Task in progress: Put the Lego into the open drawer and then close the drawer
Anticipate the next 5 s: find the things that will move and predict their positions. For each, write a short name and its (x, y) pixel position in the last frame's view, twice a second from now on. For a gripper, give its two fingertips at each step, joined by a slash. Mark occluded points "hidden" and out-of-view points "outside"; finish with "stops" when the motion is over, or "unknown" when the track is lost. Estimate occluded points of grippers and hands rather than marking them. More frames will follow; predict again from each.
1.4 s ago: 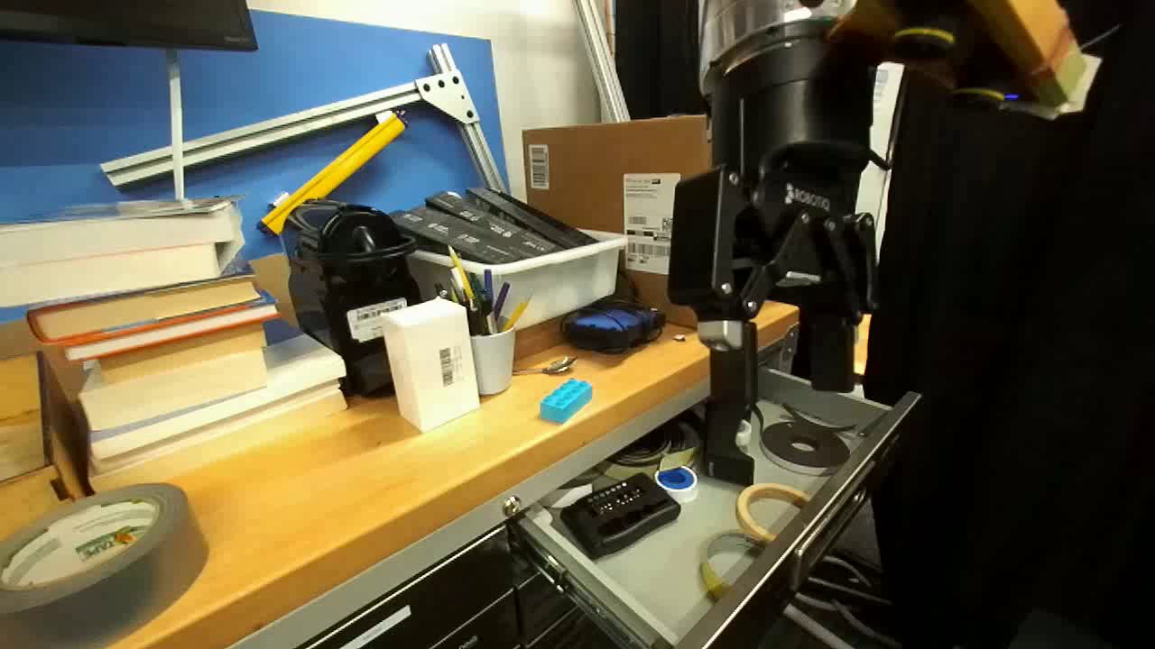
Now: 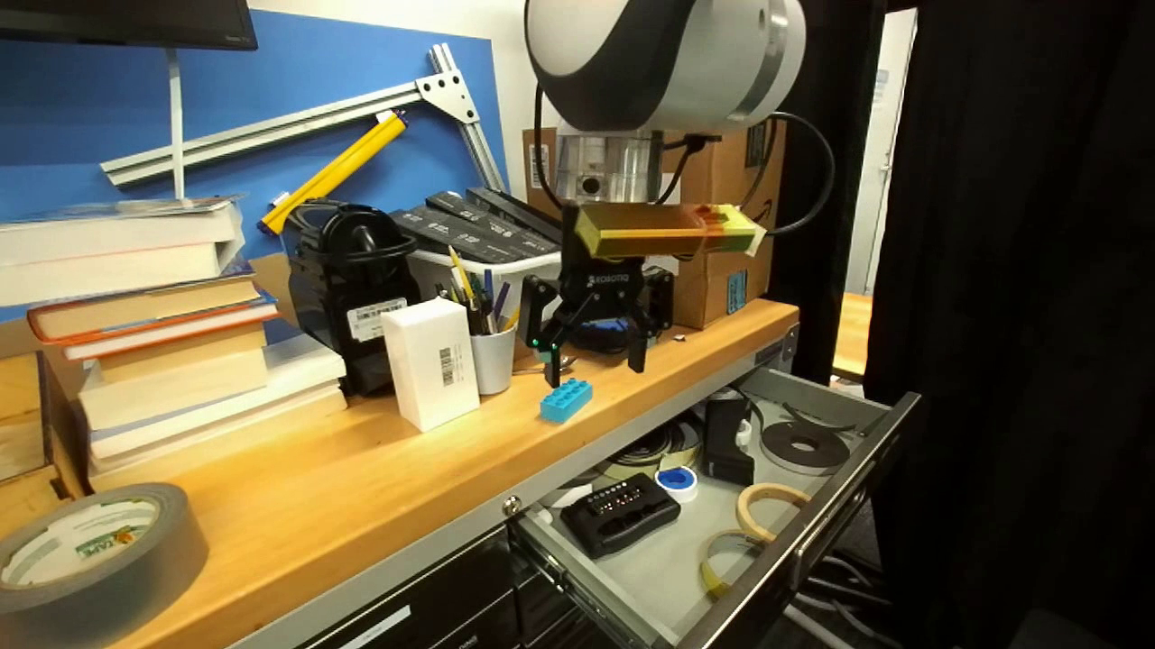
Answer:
blue Lego brick: (567, 400) (567, 400) (568, 400) (588, 405) (667, 437) (713, 473) (690, 520) (684, 532) (668, 521) (624, 491) hidden
grey drawer with black front: (718, 510) (718, 510) (718, 510) (718, 510) (718, 510) (718, 510) (718, 510) (718, 510) (701, 504) (652, 486) (613, 470)
gripper: (634, 370)/(557, 384) (613, 376)/(540, 389) (612, 395)/(539, 404) (595, 406)/(558, 410) (673, 416)/(643, 417) (738, 487)/(704, 485) (787, 486)/(705, 477) (932, 564)/(830, 572) (961, 621)/(859, 638) (848, 564)/(760, 561) (762, 522)/(690, 514)

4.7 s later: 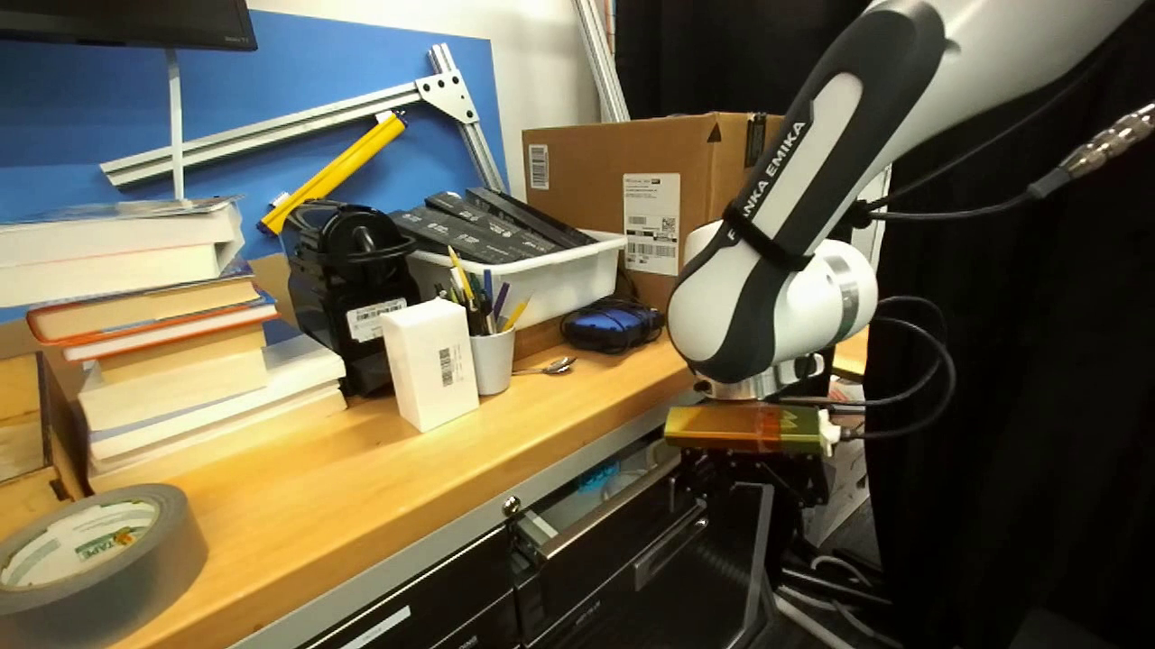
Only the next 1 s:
gripper: (799, 536)/(719, 528) (739, 518)/(670, 509) (748, 494)/(670, 494)

